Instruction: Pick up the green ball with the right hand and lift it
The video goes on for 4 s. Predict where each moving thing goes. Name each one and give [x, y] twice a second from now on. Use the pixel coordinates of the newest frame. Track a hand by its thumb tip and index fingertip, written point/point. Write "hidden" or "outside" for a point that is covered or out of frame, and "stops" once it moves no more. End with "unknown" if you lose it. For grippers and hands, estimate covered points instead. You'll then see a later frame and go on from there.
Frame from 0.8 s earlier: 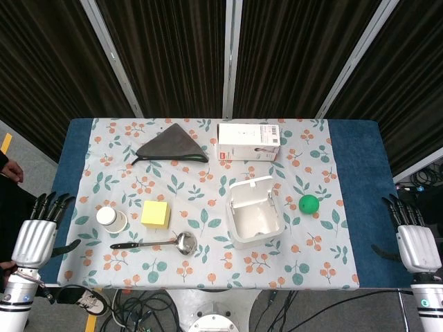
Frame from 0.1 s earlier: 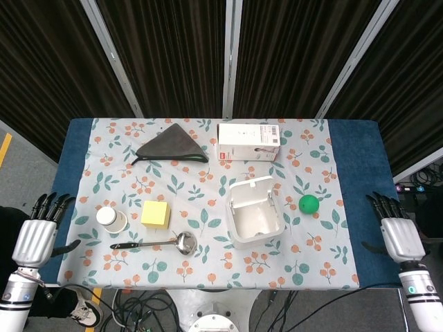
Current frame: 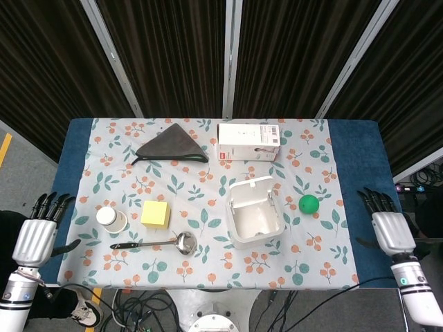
green ball: [309, 204] [309, 204] [309, 204] [312, 205] [321, 199] [293, 208] [268, 216] [262, 214] [257, 212]
right robot hand: [356, 238]/[357, 191] [327, 229]/[320, 186] [312, 224]/[301, 187] [311, 219]/[302, 194] [317, 210]/[311, 188] [290, 220]/[280, 197] [285, 232]/[276, 203] [310, 234]/[307, 195] [330, 236]/[332, 189]

